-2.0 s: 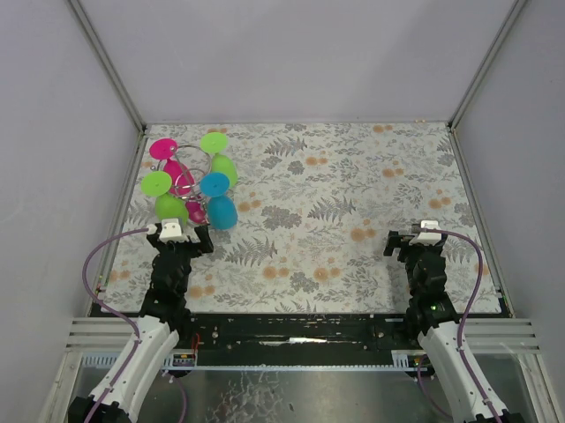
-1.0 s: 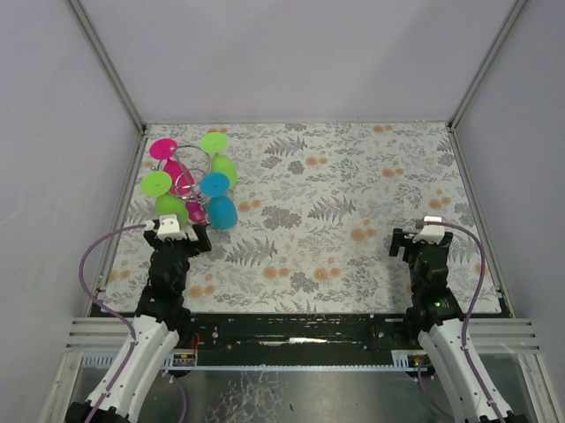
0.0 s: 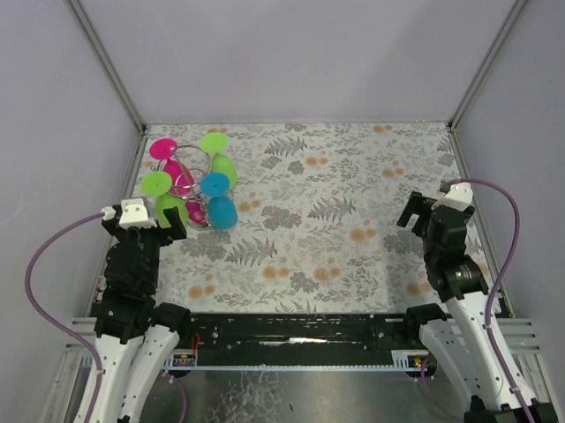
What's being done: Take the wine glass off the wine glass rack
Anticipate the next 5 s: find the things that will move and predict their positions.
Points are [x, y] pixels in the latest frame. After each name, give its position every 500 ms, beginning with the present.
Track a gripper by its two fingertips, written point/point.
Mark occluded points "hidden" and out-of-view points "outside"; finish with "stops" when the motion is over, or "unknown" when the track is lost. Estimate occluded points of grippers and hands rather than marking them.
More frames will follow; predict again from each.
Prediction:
robot's left gripper: [138, 211]/[177, 207] [121, 191]/[163, 183] [134, 191]/[176, 186] [138, 178]/[179, 174] [137, 161]/[179, 154] [120, 141]/[158, 128] [114, 151]/[140, 130] [135, 168]/[149, 143] [144, 164]/[151, 140] [146, 159]/[151, 140] [149, 152]/[152, 141]
robot's right gripper: [408, 206]/[441, 215] [391, 183]/[423, 193] [381, 173]/[412, 182] [380, 174]/[411, 183] [379, 175]/[409, 183] [378, 177]/[408, 185] [378, 179]/[408, 187] [375, 181]/[404, 190] stops

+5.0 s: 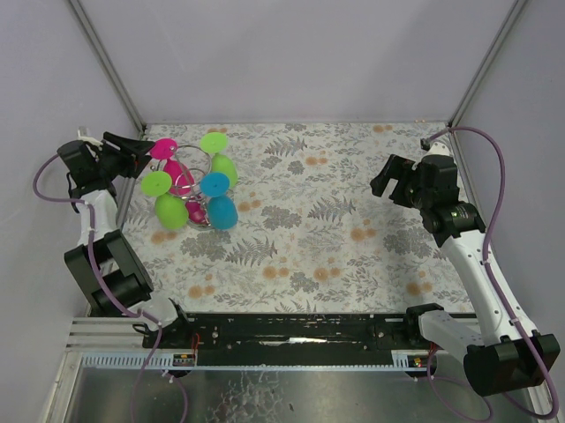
pink wine glass: [174, 167] [174, 167] [174, 167] [174, 167] [174, 167] [172, 164] [166, 164] [169, 168] [168, 166] [166, 163] [162, 158]
robot's left gripper: [149, 153]/[151, 141] [152, 152]/[154, 143] [155, 151]/[156, 146] [157, 155]/[158, 147] [158, 155]/[159, 151] [159, 155]/[159, 153] [158, 154]/[158, 153] [155, 155]/[155, 154] [152, 151]/[152, 151] [149, 149]/[148, 148] [145, 143]/[145, 143]

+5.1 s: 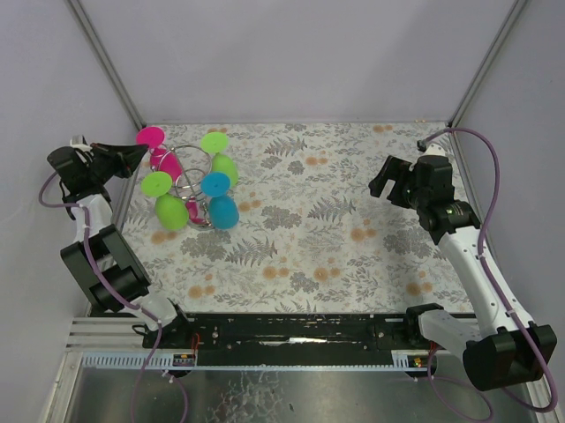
pink wine glass: [162, 157] [156, 154] [151, 149] [145, 142] [139, 129] [152, 108] [209, 60] [293, 98] [327, 152] [336, 161] [342, 162]
robot's left gripper: [144, 143]/[144, 142] [140, 141]/[140, 141] [137, 137]/[137, 137] [134, 131]/[134, 130] [132, 120]/[132, 120] [154, 111]/[155, 111] [220, 91]/[221, 91] [296, 148]/[296, 148] [311, 197]/[311, 198] [314, 204]/[314, 204] [320, 202]/[320, 202]
robot's right gripper: [371, 184]/[399, 193] [370, 184]/[399, 193] [370, 184]/[399, 193] [370, 184]/[399, 193] [371, 183]/[400, 192] [371, 183]/[400, 192] [363, 168]/[390, 177] [370, 137]/[396, 150] [365, 134]/[385, 146] [353, 136]/[363, 150] [348, 143]/[358, 157]

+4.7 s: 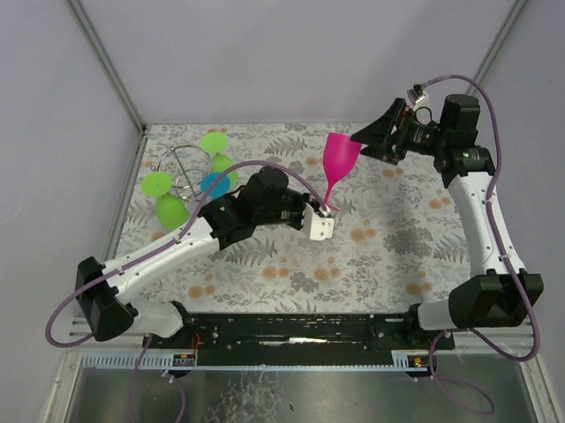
pink wine glass: [339, 162] [344, 161] [348, 162] [363, 159] [390, 167] [405, 182] [401, 179] stops
robot's left gripper: [318, 204]/[318, 204] [323, 203]/[323, 203] [329, 205]/[329, 205] [327, 196]/[326, 207] [325, 166]/[328, 178] [304, 119]/[311, 128] [269, 110]/[293, 126] [233, 106]/[259, 117] [230, 114]/[255, 123] [209, 109]/[235, 115] [158, 130]/[181, 118]
robot's right gripper: [351, 137]/[361, 150] [345, 145]/[355, 157] [341, 151]/[350, 161] [347, 146]/[362, 156] [382, 151]/[408, 157] [396, 173]/[421, 178] [392, 169]/[416, 174] [389, 169]/[413, 174] [385, 169]/[413, 175] [403, 166]/[434, 175] [415, 139]/[451, 147]

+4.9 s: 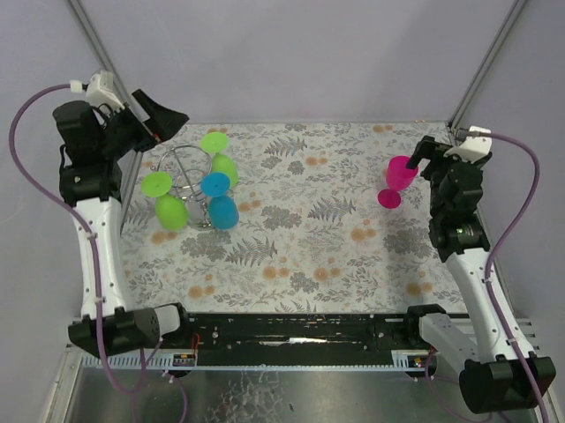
robot's left gripper: [162, 126]/[185, 115] [139, 148]/[158, 128] [136, 176]/[144, 149] [147, 201]/[151, 173] [152, 204]/[154, 181] [152, 197]/[153, 182] [151, 193]/[151, 183] [151, 190]/[151, 185] [153, 189]/[153, 189] [155, 193]/[155, 192] [159, 194]/[159, 194]
robot's right gripper: [419, 143]/[455, 152] [380, 146]/[412, 147] [370, 146]/[401, 147] [369, 147]/[399, 148] stops

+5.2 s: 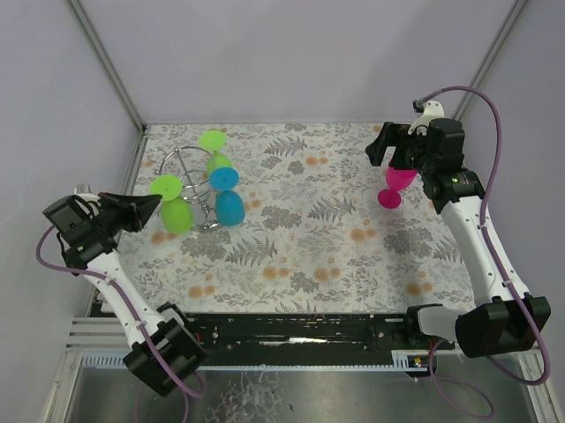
green wine glass: [173, 207] [173, 215] [168, 211] [164, 211] [162, 215] [158, 219] [145, 215] [119, 173] [137, 103] [220, 92] [307, 117]
robot's left gripper: [161, 195]/[161, 194] [166, 199]/[165, 198] [166, 200]/[166, 199] [155, 198]/[155, 198] [158, 204]/[158, 203] [152, 207]/[152, 207] [141, 205]/[141, 205] [109, 166]/[109, 166] [139, 108]/[139, 108] [225, 100]/[225, 100] [312, 160]/[312, 161]
robot's right gripper: [367, 149]/[396, 150] [367, 149]/[396, 150] [367, 149]/[396, 150] [367, 149]/[396, 150] [367, 150]/[397, 151] [368, 150]/[398, 151] [368, 150]/[398, 151] [367, 151]/[396, 152] [361, 136]/[389, 138] [364, 125]/[392, 129] [375, 120]/[406, 127]

